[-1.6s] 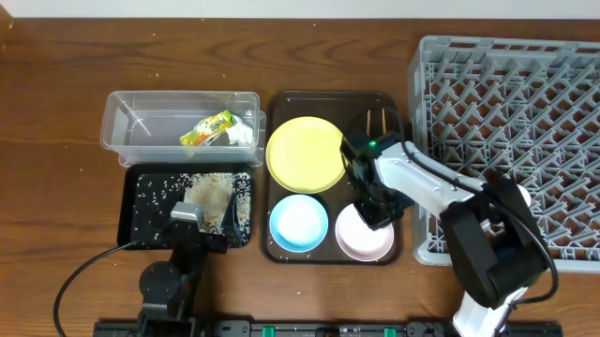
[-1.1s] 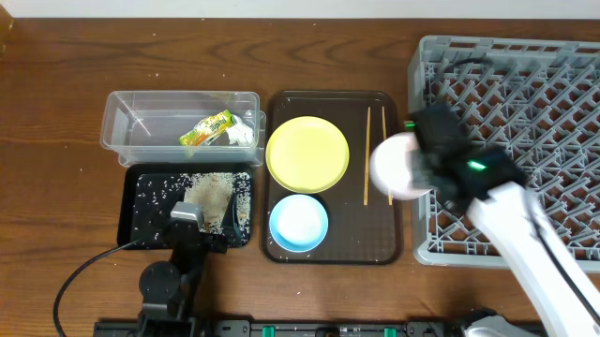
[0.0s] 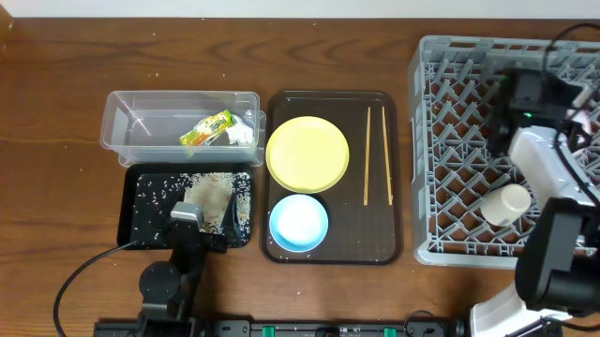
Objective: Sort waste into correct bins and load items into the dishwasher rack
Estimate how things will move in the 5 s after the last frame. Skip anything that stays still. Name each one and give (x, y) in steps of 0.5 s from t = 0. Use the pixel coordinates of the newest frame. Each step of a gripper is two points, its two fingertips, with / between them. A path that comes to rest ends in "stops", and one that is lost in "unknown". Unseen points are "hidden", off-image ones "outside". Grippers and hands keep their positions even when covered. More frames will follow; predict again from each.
pink bowl: (574, 124) (549, 133) (524, 142) hidden hidden (519, 144) (519, 144) hidden (519, 144) stops
light blue bowl: (298, 223) (298, 223) (298, 223) (359, 177) (474, 90) (583, 71) hidden (545, 125) (542, 116) stops
yellow plate: (307, 154) (307, 154) (307, 154) (307, 153) (307, 149) (307, 149) (307, 149) (307, 149) (321, 137) (353, 107) (386, 77)
robot's right gripper: (586, 138)/(590, 139) (480, 132)/(515, 130) (308, 189)/(337, 179) (327, 215)/(327, 215) (497, 99)/(497, 99) outside outside (477, 101)/(520, 92) (336, 150)/(364, 149) (344, 160)/(344, 160) (449, 76)/(449, 76)

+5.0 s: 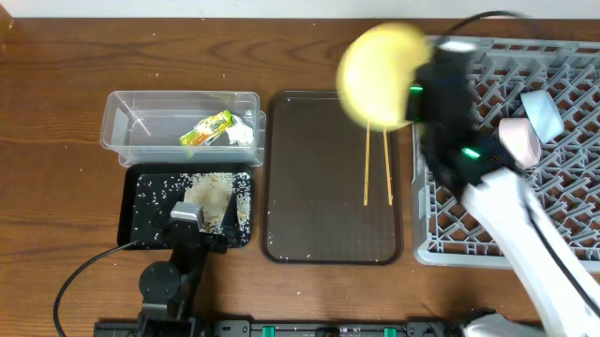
yellow plate: (386, 77) (452, 77) (513, 78) (500, 97) stops
wooden chopstick: (367, 156) (367, 156) (367, 156) (367, 156) (367, 156) (387, 137) (453, 88) (434, 127) stops
wooden chopstick: (386, 155) (386, 155) (386, 155) (386, 155) (386, 155) (386, 155) (386, 155) (386, 155) (384, 156) (393, 142) (426, 107)
robot's right gripper: (449, 76)/(449, 76) (567, 68)/(567, 68) (536, 78)/(537, 79) (414, 97)/(449, 88) (349, 167)/(367, 166) (365, 160)/(365, 160) (446, 114)/(452, 114) (367, 144)/(389, 137) (377, 156)/(392, 153) (369, 164)/(369, 164) (429, 112)/(429, 112)

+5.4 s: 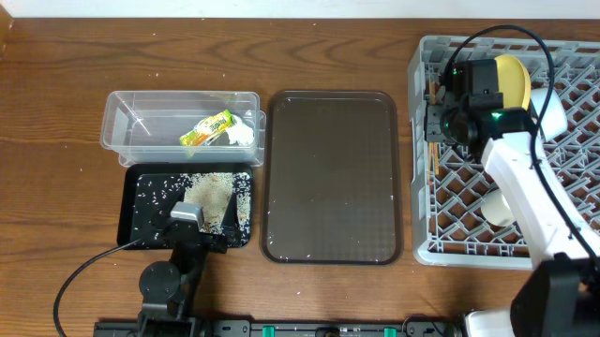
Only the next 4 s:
wooden chopstick: (431, 133) (434, 167) stops
robot's right gripper: (426, 120)/(449, 119) (394, 150)/(447, 131) (419, 229)/(472, 202) (437, 228)/(496, 202) (415, 217)/(464, 198) (407, 206)/(455, 186) stops

